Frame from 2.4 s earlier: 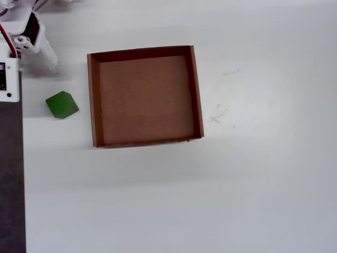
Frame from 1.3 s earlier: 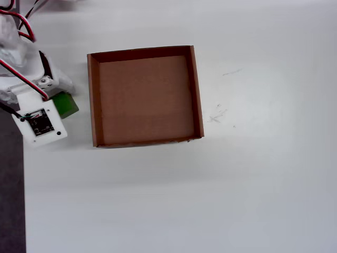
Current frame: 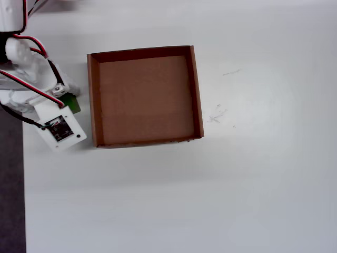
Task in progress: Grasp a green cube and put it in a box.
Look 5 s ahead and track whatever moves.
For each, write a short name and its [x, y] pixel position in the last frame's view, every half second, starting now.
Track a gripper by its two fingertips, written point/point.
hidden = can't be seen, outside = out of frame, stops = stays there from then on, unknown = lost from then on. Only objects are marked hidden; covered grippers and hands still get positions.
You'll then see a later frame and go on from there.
green cube: [66, 104] [65, 103] [65, 102] hidden hidden hidden hidden hidden [127, 84] stops
gripper: [63, 116]/[74, 114] [64, 117]/[71, 115] [62, 115]/[68, 114] [67, 98]/[74, 97] [100, 88]/[105, 85] [114, 104]/[119, 101] [129, 99]/[134, 96] [129, 93]/[134, 90] [98, 96]/[111, 92] [45, 60]/[58, 63] [53, 47]/[63, 52]

